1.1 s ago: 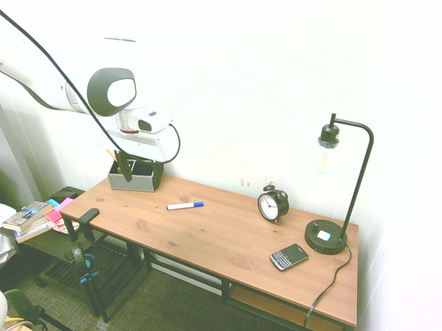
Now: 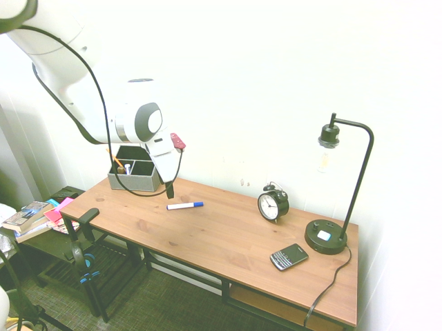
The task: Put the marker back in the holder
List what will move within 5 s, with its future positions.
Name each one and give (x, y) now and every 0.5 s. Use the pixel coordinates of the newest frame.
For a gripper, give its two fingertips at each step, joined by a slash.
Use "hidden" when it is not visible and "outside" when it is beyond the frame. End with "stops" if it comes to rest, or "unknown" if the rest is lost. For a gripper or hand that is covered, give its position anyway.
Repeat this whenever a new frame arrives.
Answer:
white marker with blue cap: (185, 205) (185, 205) (185, 205) (185, 205) (185, 204) (174, 185) (148, 154) (132, 150) (133, 165) (134, 172) (135, 174)
gripper: (171, 196)/(164, 182) (178, 203)/(172, 190) (179, 210)/(173, 197) (178, 209)/(174, 200) (176, 208)/(175, 204) (174, 199)/(173, 198) (128, 138)/(128, 137) (120, 145)/(120, 144) (125, 163)/(125, 162) (126, 165)/(126, 164) (119, 151)/(117, 142)

